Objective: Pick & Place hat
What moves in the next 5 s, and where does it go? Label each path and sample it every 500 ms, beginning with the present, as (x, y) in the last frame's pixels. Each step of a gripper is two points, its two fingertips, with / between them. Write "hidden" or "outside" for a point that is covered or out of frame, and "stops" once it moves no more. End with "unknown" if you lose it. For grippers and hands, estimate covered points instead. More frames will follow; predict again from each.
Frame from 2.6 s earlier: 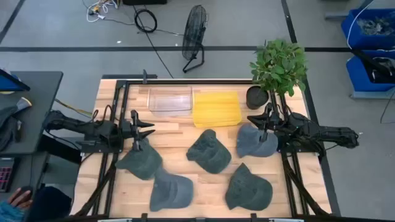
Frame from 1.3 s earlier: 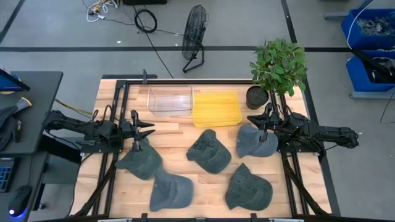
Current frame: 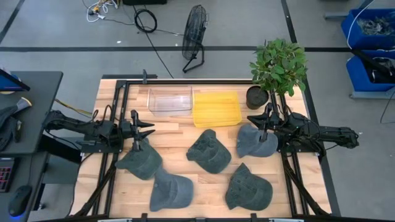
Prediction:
dark green cap: (141, 160) (141, 160) (141, 160) (141, 160) (141, 160) (141, 160) (142, 160) (156, 139) (178, 105) (186, 93) (191, 88)
robot's left gripper: (154, 125)/(155, 130) (154, 125)/(155, 130) (154, 125)/(154, 129) (151, 120)/(151, 125) (145, 114)/(147, 120) (140, 144)/(146, 148) (138, 154)/(144, 158) (148, 152)/(148, 152) (173, 105)/(174, 105) (199, 89)/(199, 89) (187, 92)/(187, 93)

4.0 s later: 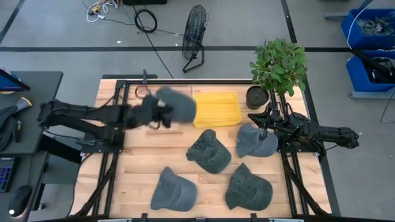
dark green cap: (178, 105) (186, 93) (191, 88) (191, 94) (190, 97) (191, 100) (192, 103) (202, 103) (223, 98) (230, 99) (228, 104)
robot's left gripper: (173, 105)/(174, 105) (199, 89)/(199, 89) (187, 92)/(187, 93) (185, 94)/(185, 94) (182, 102)/(182, 102) (183, 106)/(183, 107) (183, 105)/(183, 105) (181, 101)/(183, 106) (181, 101)/(183, 106) (178, 99)/(181, 104) (178, 99)/(180, 105)
robot's right gripper: (247, 116)/(248, 115) (247, 115)/(248, 115) (253, 115)/(253, 113) (249, 115)/(250, 105) (206, 110)/(206, 100) (182, 107)/(180, 99) (184, 100)/(184, 99) (195, 105)/(195, 105) (220, 94)/(221, 93) (226, 95)/(226, 95) (228, 101)/(230, 101)

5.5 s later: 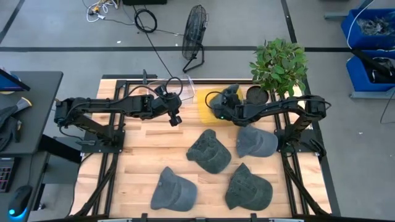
dark green cap: (209, 152) (209, 152) (209, 152) (209, 150) (211, 134) (218, 105) (232, 92) (225, 98) (224, 100) stops
robot's left gripper: (178, 99)/(180, 105) (177, 100)/(180, 105) (177, 100)/(179, 105) (174, 102)/(176, 108) (169, 104)/(171, 109) stops
robot's right gripper: (225, 100)/(229, 99) (215, 112)/(218, 108) (208, 154)/(206, 148) (209, 157)/(207, 150) (204, 147)/(204, 147) (207, 107)/(208, 107) (226, 91)/(226, 91) (223, 95)/(224, 95) (221, 95)/(223, 95) (209, 96)/(213, 93) (226, 138)/(225, 134)

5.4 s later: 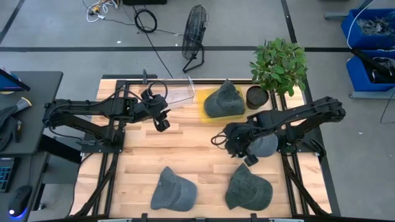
dark green cap: (248, 189) (248, 189) (246, 189) (240, 169) (233, 138) (225, 106) (221, 96) (219, 98) stops
robot's right gripper: (232, 158)/(229, 154) (241, 176)/(235, 168) (243, 190)/(236, 182) (233, 182)/(233, 181) (213, 132)/(212, 131) (226, 88)/(226, 88) (222, 92)/(223, 92) (214, 93)/(217, 92) (220, 98)/(220, 92) (221, 105)/(218, 100) (220, 103)/(219, 102)

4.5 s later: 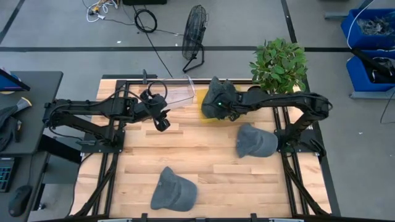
robot's left gripper: (166, 104)/(169, 110) (166, 104)/(169, 110) (166, 104)/(169, 110) (165, 105)/(168, 110) (165, 105)/(168, 110) (165, 105)/(168, 110) (165, 105)/(168, 110) (165, 105)/(168, 111) (166, 120)/(168, 126) (167, 153)/(167, 159) (172, 173)/(170, 179)
robot's right gripper: (221, 105)/(218, 100) (220, 103)/(219, 102) (221, 96)/(221, 96) (227, 88)/(227, 88) (223, 92)/(223, 92) (212, 99)/(212, 99) (216, 104)/(216, 102) (222, 110)/(224, 105) (234, 137)/(234, 132) (225, 146)/(225, 140) (216, 146)/(216, 140)

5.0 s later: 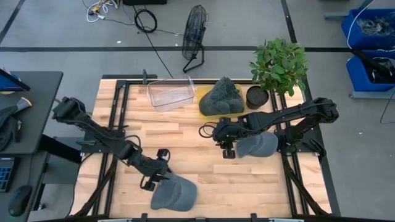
blue-gray cap: (173, 191) (173, 191) (175, 187) (179, 146) (170, 92) (167, 90) (168, 92) (168, 94) stops
robot's left gripper: (172, 173)/(170, 179) (173, 176)/(170, 184) (172, 177)/(171, 181) (174, 127)/(174, 128) (159, 80)/(159, 80) (159, 86)/(159, 86) (159, 92)/(160, 93) (158, 85)/(161, 92) (167, 75)/(172, 83) stops
robot's right gripper: (216, 146)/(216, 140) (215, 146)/(215, 140) (215, 144)/(215, 138) (214, 143)/(214, 137) (214, 143)/(214, 137) (214, 143)/(213, 137) (212, 143)/(212, 137) (212, 143)/(212, 137) (233, 143)/(232, 138) (249, 150)/(248, 144) (249, 152)/(248, 149)

